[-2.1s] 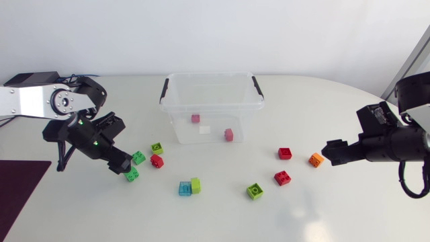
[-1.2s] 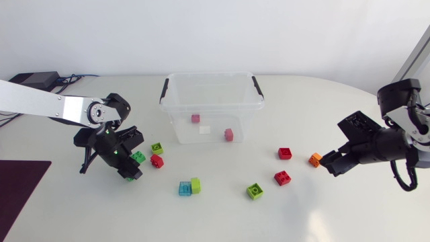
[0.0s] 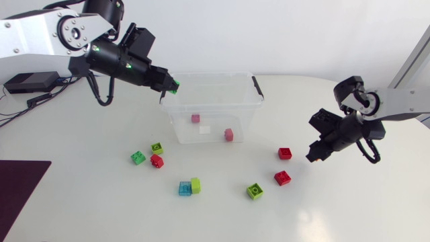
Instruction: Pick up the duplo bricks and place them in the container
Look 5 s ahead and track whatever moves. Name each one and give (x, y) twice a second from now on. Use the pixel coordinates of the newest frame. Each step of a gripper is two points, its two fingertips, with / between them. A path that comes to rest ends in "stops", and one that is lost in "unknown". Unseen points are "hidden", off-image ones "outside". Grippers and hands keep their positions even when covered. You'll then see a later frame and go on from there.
green duplo brick: (173, 86) (200, 126) (210, 123) stops
green duplo brick: (138, 157) (138, 157) (138, 157) (138, 157) (137, 157) (142, 132) (151, 89) (167, 97) (185, 118) (184, 130) (184, 130)
orange duplo brick: (315, 155) (280, 92) (239, 88) (234, 111) (236, 127) stops
red duplo brick: (285, 153) (285, 153) (285, 153) (285, 153) (285, 153) (285, 153) (285, 153) (286, 149) (287, 144) (266, 92) (241, 83)
robot's left gripper: (173, 89)/(178, 91) (162, 86)/(181, 90) (118, 114)/(137, 125) (125, 144)/(138, 160) (134, 154)/(140, 163) (131, 143)/(135, 149) (144, 91)/(150, 96) (168, 77)/(176, 81) (177, 90)/(192, 97) (125, 87)/(146, 97) (126, 121)/(141, 136)
robot's right gripper: (308, 159)/(312, 156) (273, 96)/(278, 93) (228, 91)/(233, 87) (224, 90)/(241, 79) (261, 116)/(281, 104) (277, 136)/(302, 135) (276, 156)/(299, 156) (279, 155)/(292, 154) (280, 145)/(290, 145) (258, 93)/(269, 93) (234, 83)/(244, 82)

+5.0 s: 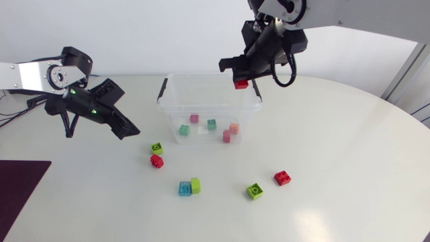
red duplo brick: (241, 83) (232, 102) (225, 117) (225, 117) (225, 117) (225, 117) (224, 117) (223, 117) (221, 118) stops
red duplo brick: (282, 178) (282, 178) (282, 178) hidden hidden hidden (279, 151) (263, 130) (243, 127) (223, 124) (219, 123)
lime duplo brick: (157, 148) (157, 148) (156, 144) (153, 126) (150, 107) (164, 87) (181, 103) (186, 120) stops
robot's left gripper: (126, 121)/(141, 136) (149, 137)/(158, 155) (152, 143)/(159, 160) (157, 147)/(160, 153) (149, 111)/(152, 118) (164, 88)/(170, 95) (177, 86)/(189, 95) (138, 80)/(158, 96) (135, 130)/(145, 154) (149, 156)/(152, 180) (153, 156)/(155, 171)
robot's right gripper: (234, 83)/(244, 82) (225, 90)/(250, 85) (255, 132)/(282, 122) (267, 164)/(293, 154) (273, 184)/(294, 174) (275, 184)/(289, 176) (279, 161)/(288, 157) (253, 103)/(262, 99) (229, 89)/(238, 86) (225, 97)/(250, 88) (254, 167)/(279, 154)

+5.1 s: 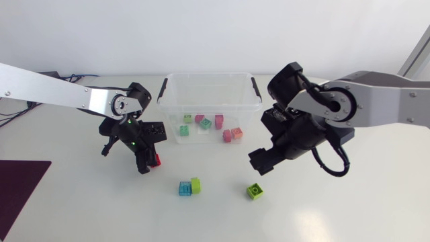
red duplo brick: (154, 161) (148, 147) (162, 101) (196, 112) (216, 135) (218, 135) (218, 135) (218, 135) hidden hidden (218, 135)
lime duplo brick: (255, 192) (255, 192) hidden (247, 110) (241, 98) (234, 101) (234, 122) (234, 122) hidden hidden hidden
translucent blue duplo brick: (185, 188) (185, 188) (185, 188) (185, 188) (185, 188) (185, 188) (185, 188) (178, 179) (160, 155) (147, 124) (139, 81)
robot's left gripper: (155, 158)/(156, 168) (148, 150)/(149, 156) (159, 106)/(163, 112) (182, 83)/(191, 91) (157, 89)/(174, 110) (168, 150)/(175, 180) (178, 173)/(179, 203) (187, 180)/(186, 203) (169, 160)/(170, 170) (151, 123)/(155, 133) (141, 82)/(148, 89)
robot's right gripper: (254, 172)/(279, 159) (245, 197)/(266, 183) (253, 197)/(261, 191) (246, 148)/(255, 143) (239, 90)/(249, 88) (224, 93)/(239, 89) (215, 118)/(240, 102) (226, 168)/(247, 145) (221, 193)/(231, 162) (204, 200)/(205, 169) (196, 203)/(196, 179)

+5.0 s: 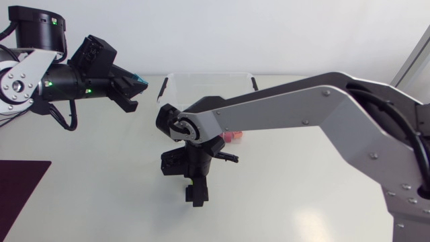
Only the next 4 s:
lime duplo brick: (196, 186) (197, 190) (224, 144) (220, 79) (219, 103) (218, 126) (218, 130) stops
translucent blue duplo brick: (139, 81) (151, 75) (183, 99) (196, 124) stops
robot's left gripper: (141, 82)/(148, 89) (152, 76)/(160, 82) (178, 76)/(193, 87) (142, 64)/(166, 78) (96, 77)/(125, 91) (66, 95)/(99, 107) (54, 105)/(91, 117) (51, 119)/(90, 129) (51, 137)/(90, 143)
robot's right gripper: (196, 203)/(196, 179) (199, 198)/(199, 188) (223, 154)/(224, 143) (218, 85)/(224, 77) (211, 98)/(222, 85) (249, 86)/(273, 67) (307, 106)/(342, 88) (347, 130)/(392, 117) (341, 145)/(383, 140)

